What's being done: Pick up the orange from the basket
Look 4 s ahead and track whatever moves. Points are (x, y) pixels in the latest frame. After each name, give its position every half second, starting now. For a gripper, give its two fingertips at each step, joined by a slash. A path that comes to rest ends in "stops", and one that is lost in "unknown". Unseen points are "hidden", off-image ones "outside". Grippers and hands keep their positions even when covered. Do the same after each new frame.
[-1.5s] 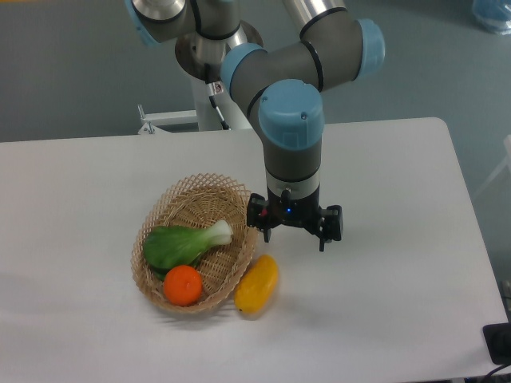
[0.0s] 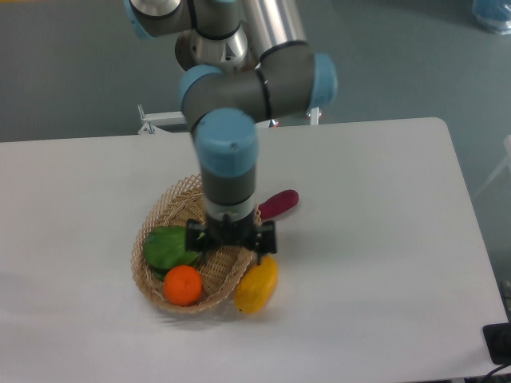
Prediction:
orange: (183, 286) (183, 286) (183, 286) (183, 286) (183, 286) (183, 286) (185, 286) (193, 286) (197, 286)
gripper: (257, 261)/(208, 260) (205, 283)/(159, 277) (198, 285)/(153, 278) (205, 284)/(161, 275) (206, 288)/(163, 280) (205, 291)/(166, 284) (203, 290)/(171, 284) (201, 290)/(169, 283) (241, 288)/(206, 281)

